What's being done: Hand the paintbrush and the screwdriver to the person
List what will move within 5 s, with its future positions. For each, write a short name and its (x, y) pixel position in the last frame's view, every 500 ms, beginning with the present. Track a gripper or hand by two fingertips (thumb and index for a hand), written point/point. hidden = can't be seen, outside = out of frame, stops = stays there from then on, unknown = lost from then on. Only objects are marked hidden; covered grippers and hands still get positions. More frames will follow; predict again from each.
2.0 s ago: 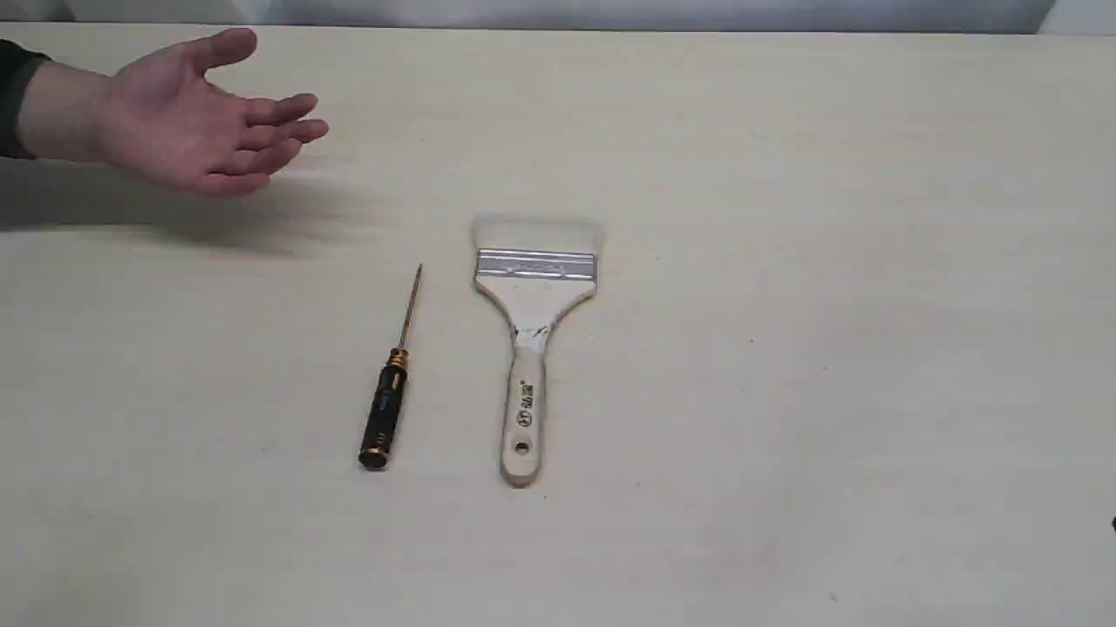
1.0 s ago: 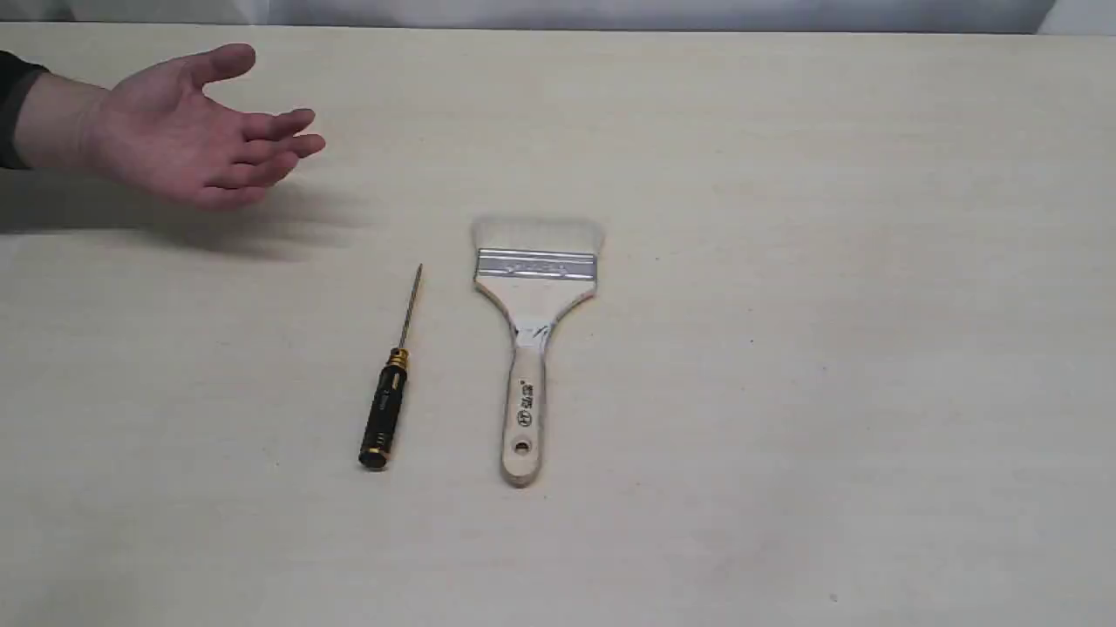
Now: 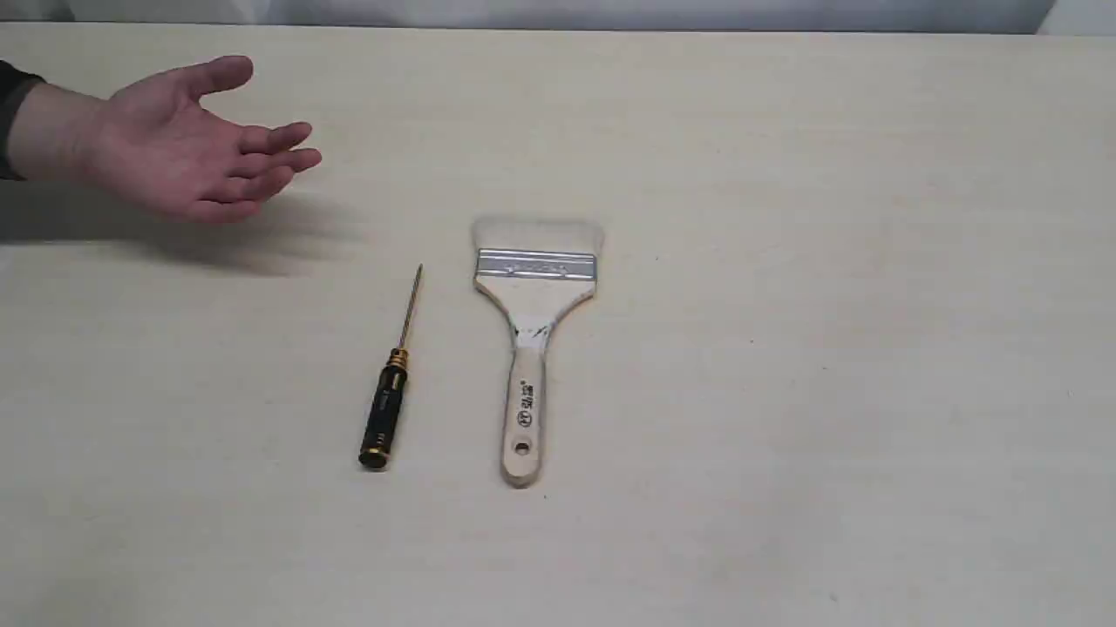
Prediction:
wide wooden paintbrush: (532, 338) (532, 338) (532, 338) (532, 338) (532, 338) (532, 338) (532, 338) (533, 336) (537, 330) (535, 290) (415, 150)
human hand: (248, 66)/(309, 129) (249, 74)/(308, 139) (249, 82)/(307, 148) (252, 82)/(310, 148) (251, 87)/(309, 152) (251, 92)/(309, 156) (252, 95)/(309, 160) (253, 100)/(311, 165) (254, 107)/(312, 174) (258, 121)/(314, 192) (273, 128)/(331, 197)
robot's right gripper: outside outside outside (637, 189)/(663, 161) (495, 3)/outside (467, 165)/(565, 139) (487, 343)/(568, 316) (480, 376)/(559, 353) (517, 335)/(567, 328) (521, 334)/(567, 320) (446, 172)/(500, 163)

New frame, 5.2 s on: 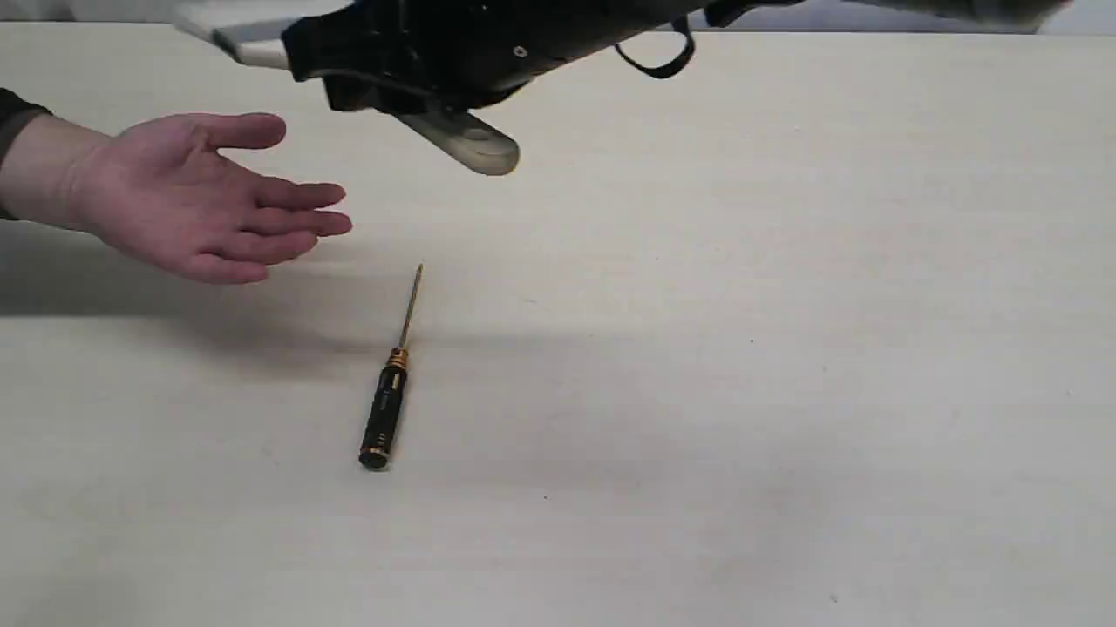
wide wooden paintbrush: (337, 73) (187, 144) (171, 199) hidden hidden hidden hidden hidden hidden hidden hidden
black and gold screwdriver: (392, 376) (392, 376) (392, 376) (392, 376) (392, 376) (394, 374) (374, 339) (321, 260) (267, 181) hidden hidden
human hand: (282, 127)/(342, 193) (265, 124)/(346, 189) (244, 148)/(331, 218) outside outside (264, 5)/(335, 41) (290, 23)/(365, 103) (282, 50)/(357, 129) (274, 76)/(349, 155) outside outside
robot's right gripper: (326, 96)/(383, 90) (118, 204)/(173, 176) (102, 179)/(194, 140) (369, 213)/(460, 174) (361, 311)/(444, 277) (365, 389)/(432, 362) (369, 395)/(408, 378) (330, 232)/(361, 216) (231, 130)/(263, 114) (224, 169)/(263, 148) outside

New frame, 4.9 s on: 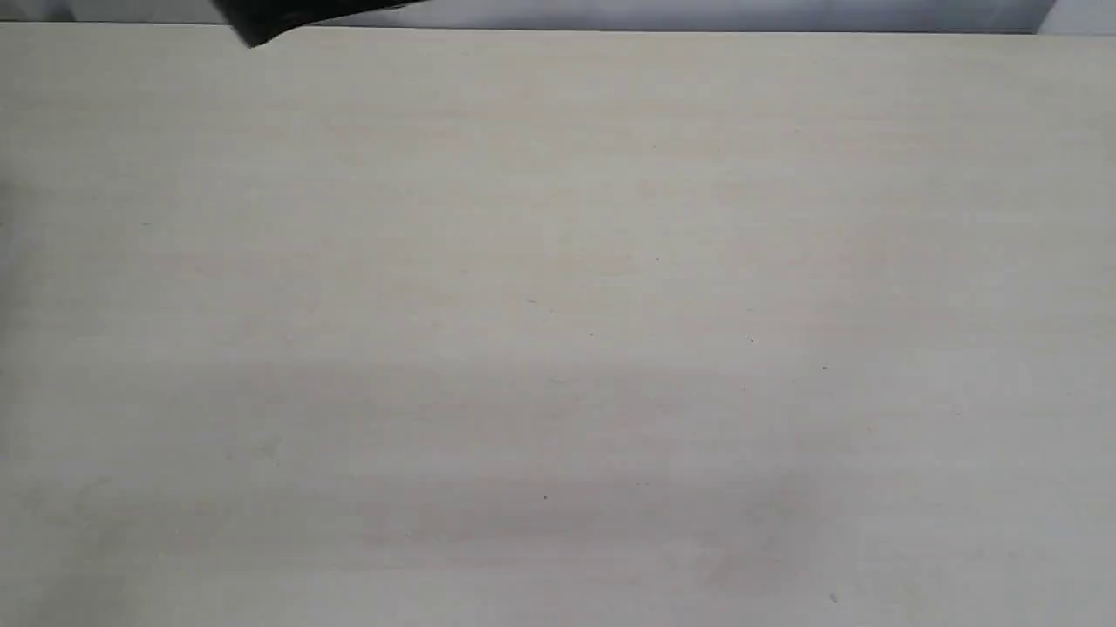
robot's right gripper: outside outside (948, 260)/(956, 257) (891, 311)/(898, 310) (976, 249)/(983, 249) outside outside outside outside outside outside

